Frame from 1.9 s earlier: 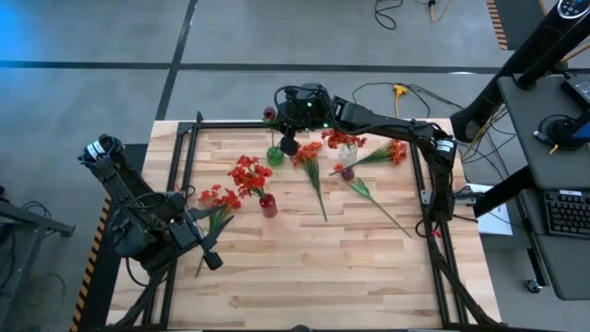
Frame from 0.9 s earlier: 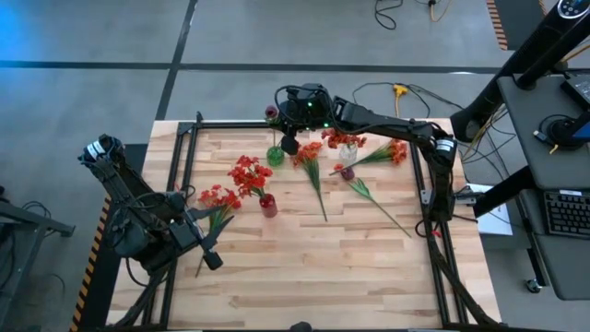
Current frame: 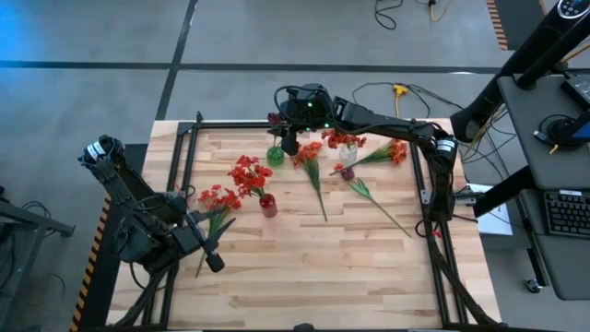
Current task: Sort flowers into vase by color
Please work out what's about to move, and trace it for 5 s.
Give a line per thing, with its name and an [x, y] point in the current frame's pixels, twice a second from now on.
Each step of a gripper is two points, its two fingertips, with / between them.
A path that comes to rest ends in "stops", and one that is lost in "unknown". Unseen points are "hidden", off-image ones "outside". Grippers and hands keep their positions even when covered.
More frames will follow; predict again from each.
purple tulip: [274, 129] [287, 128] [293, 124] stops
robot's left gripper: [229, 209]/[235, 217] [229, 209]/[235, 217] [229, 208]/[235, 217] [231, 211]/[236, 219] [250, 235]/[256, 244] [273, 295]/[276, 302] [289, 310]/[288, 310] [255, 272]/[255, 272] [248, 261]/[248, 261] [233, 252]/[233, 252] [218, 242]/[218, 242]
robot's right gripper: [268, 131]/[270, 121] [276, 130]/[279, 118] [278, 126]/[281, 114] [291, 111]/[294, 98] [331, 138]/[331, 123] [344, 154]/[345, 140] [365, 176]/[369, 164] [377, 202]/[382, 192] [374, 206]/[381, 197] [366, 204]/[372, 195] [356, 202]/[362, 194]

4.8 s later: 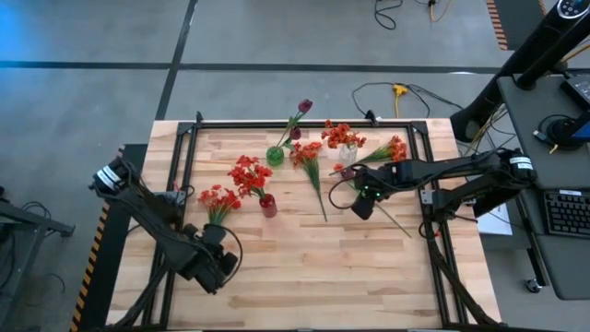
red flower bunch: [217, 213] [217, 213] [217, 213] [217, 213] [219, 216] [222, 223] [243, 248] [261, 270] [272, 297] [292, 309] [277, 287]
robot's left gripper: [219, 244]/[219, 244] [210, 239]/[215, 241] [205, 236]/[212, 238] [206, 236]/[211, 237] [209, 236]/[209, 236] [207, 241]/[208, 241] [218, 269]/[218, 269] [244, 276]/[244, 276] [256, 287]/[256, 287] [278, 297]/[278, 297] [277, 277]/[277, 277]
robot's right gripper: [357, 202]/[364, 194] [353, 202]/[359, 193] [351, 201]/[357, 193] [347, 198]/[353, 190] [342, 202]/[348, 193] [339, 211]/[344, 201] [339, 212]/[343, 202] [334, 224]/[336, 213] [331, 238]/[330, 224] [331, 242]/[329, 228] [327, 250]/[323, 235]

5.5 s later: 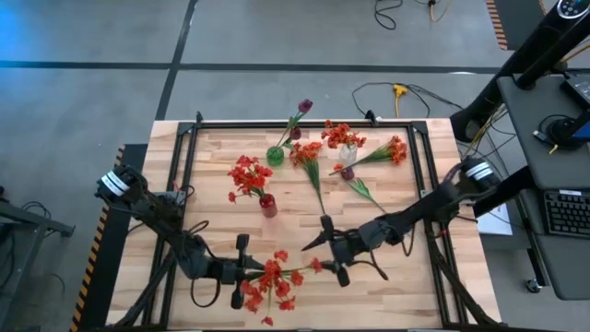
red flower bunch: [274, 284] [276, 267] [278, 265] [280, 261] [281, 257] [278, 255] [280, 221] [280, 188] [277, 186] [274, 184] [272, 184]
robot's left gripper: [274, 272]/[274, 272] [275, 261]/[275, 261] [278, 256]/[278, 256] [279, 256]/[279, 257] [278, 254]/[279, 258] [276, 252]/[277, 265] [255, 243]/[259, 255] [254, 248]/[257, 258] [253, 244]/[256, 250] stops
robot's right gripper: [305, 267]/[301, 252] [288, 269]/[284, 250] [277, 274]/[272, 253] [273, 270]/[270, 256] [271, 261]/[270, 259] [272, 257]/[272, 256] [277, 220]/[277, 220] [273, 195]/[273, 194] [269, 188]/[269, 187] stops

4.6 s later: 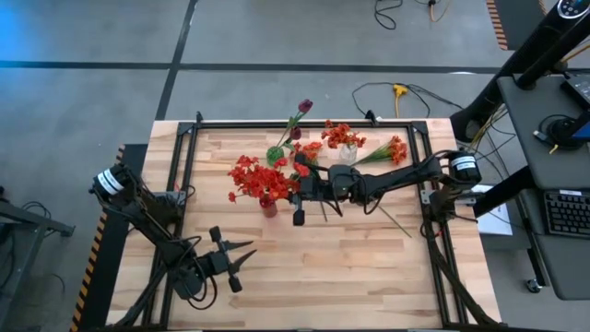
robot's right gripper: [266, 188]/[266, 188] [265, 189]/[265, 189] [265, 188]/[265, 187] [265, 189]/[265, 185] [265, 196]/[266, 184] [266, 200]/[268, 182] [269, 201]/[271, 181] [279, 202]/[280, 181] [305, 193]/[310, 175] [346, 198]/[355, 184] [357, 203]/[367, 190]

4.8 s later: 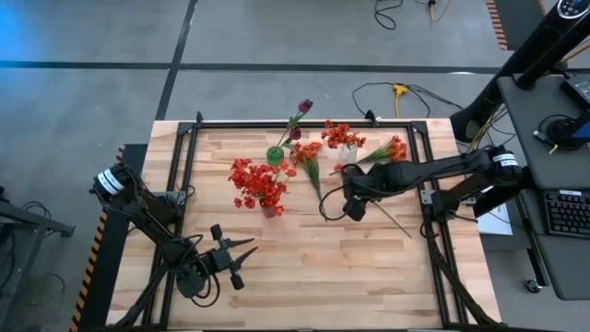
orange flower bunch: [311, 168] [311, 168] [311, 168] [311, 168] [311, 168] [310, 168] [308, 169] [308, 171] [316, 176] [324, 181] [321, 191]
robot's left gripper: [255, 240]/[257, 246] [255, 240]/[257, 246] [255, 239]/[258, 245] [255, 239]/[258, 245] [255, 239]/[258, 245] [255, 239]/[258, 245] [255, 239]/[258, 245] [256, 239]/[258, 245] [257, 240]/[260, 247] [265, 253]/[269, 266] [272, 263]/[274, 278]
robot's right gripper: [352, 201]/[362, 188] [362, 194]/[374, 184] [334, 196]/[344, 186] [312, 193]/[322, 183] [311, 190]/[322, 181] [313, 188]/[319, 184] [316, 186]/[317, 185] [324, 187]/[325, 187] [338, 192]/[338, 191] [349, 203]/[349, 202] [350, 210]/[350, 208]

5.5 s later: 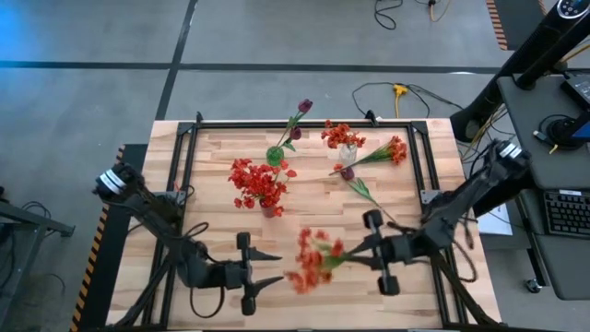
orange flower bunch: [322, 259] [299, 264] [294, 264] [290, 265] [288, 264] [286, 265] [287, 266] [289, 267] [315, 223] [341, 180] [362, 146]
robot's left gripper: [282, 261]/[284, 277] [296, 265]/[299, 285] [302, 253]/[306, 274] [309, 245]/[313, 265] [311, 248]/[314, 258] [307, 245]/[307, 247] [306, 248]/[307, 250] [307, 249]/[307, 251] [303, 247]/[308, 261] [285, 237]/[293, 252] [287, 266]/[285, 282]
robot's right gripper: [344, 257]/[344, 255] [318, 261]/[318, 260] [312, 260]/[312, 259] [310, 261]/[310, 259] [308, 257]/[308, 255] [306, 252]/[306, 237] [303, 255]/[302, 237] [297, 253]/[297, 244] [302, 245]/[302, 244] [329, 184]/[329, 183] [355, 161]/[355, 160]

